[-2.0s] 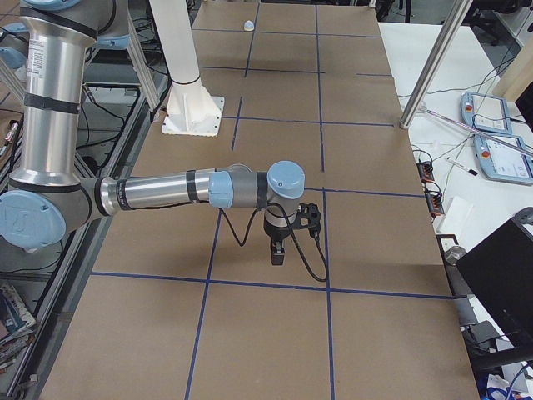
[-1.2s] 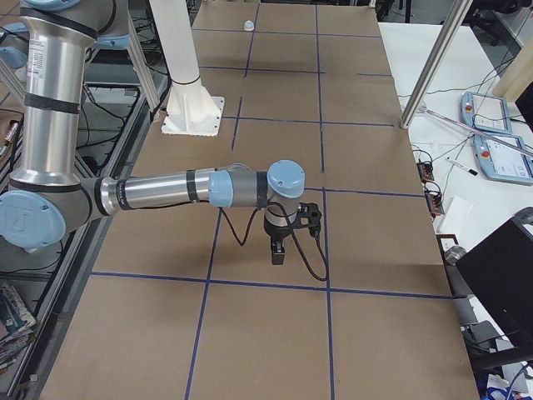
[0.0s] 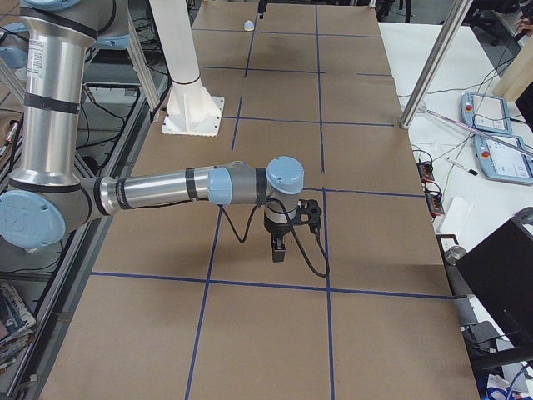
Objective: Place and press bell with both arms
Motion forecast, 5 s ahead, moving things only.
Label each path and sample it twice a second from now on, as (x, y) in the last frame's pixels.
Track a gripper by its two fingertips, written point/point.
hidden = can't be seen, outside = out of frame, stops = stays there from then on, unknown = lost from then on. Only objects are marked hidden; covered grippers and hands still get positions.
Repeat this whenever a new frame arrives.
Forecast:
small white bell: (249, 26) (249, 26) (249, 26) (249, 26) (249, 26) (254, 25) (263, 23) (279, 28) (294, 38) (304, 66) (312, 90)
left gripper: (260, 19)/(262, 17) (254, 22)/(258, 20) (249, 25)/(253, 23) (245, 28)/(250, 25) (246, 29)/(250, 27) (251, 29)/(256, 27) (259, 28)/(264, 25) (276, 32)/(280, 30) (291, 43)/(295, 40) (302, 71)/(305, 68) (311, 96)/(313, 92)
right gripper: (278, 262)/(278, 259) (278, 262)/(278, 259) (278, 262)/(278, 259) (277, 261)/(277, 259) (277, 260)/(277, 258) (278, 259)/(278, 257) (278, 258)/(278, 256) (272, 265)/(272, 262) (269, 271)/(269, 268) (273, 273)/(273, 271) (277, 275)/(277, 273)

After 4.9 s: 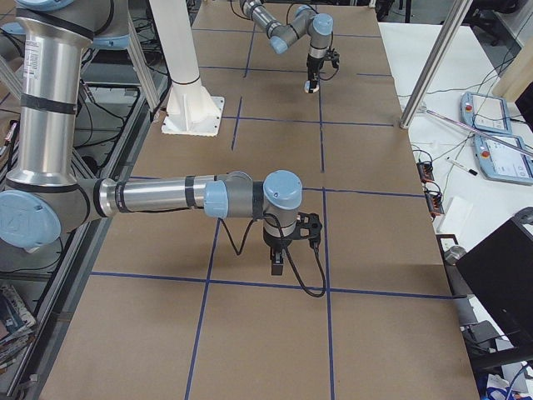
small white bell: (311, 87) (313, 100) (314, 113) (315, 118) (315, 119) (316, 119) (316, 119) (316, 119) (316, 119) hidden hidden
left gripper: (311, 93)/(313, 89) (312, 105)/(315, 102) (313, 118)/(316, 115) (317, 114)/(319, 110) (322, 100)/(323, 96) (323, 79)/(325, 76) (317, 39)/(318, 37) (310, 16)/(311, 14) outside outside outside
right gripper: (277, 275)/(277, 273) (277, 275)/(277, 273) (277, 276)/(277, 273) (277, 276)/(277, 273) (277, 275)/(277, 273) (277, 275)/(277, 272) (277, 274)/(277, 272) (278, 273)/(278, 271) (279, 271)/(279, 269) (292, 240)/(293, 237) (309, 188)/(310, 186)

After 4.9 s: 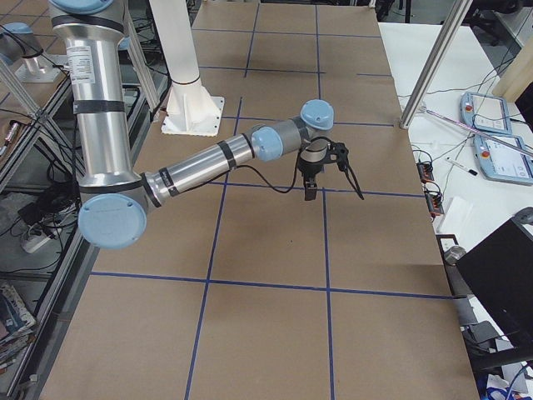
right gripper: (310, 200)/(311, 198) (308, 148)/(309, 147) (312, 120)/(312, 119) (317, 111)/(317, 110) (317, 113)/(317, 112) (318, 116)/(318, 115) (318, 115)/(318, 114) (320, 116)/(320, 115) (332, 121)/(332, 120) (328, 151)/(329, 150) (314, 200)/(315, 197)

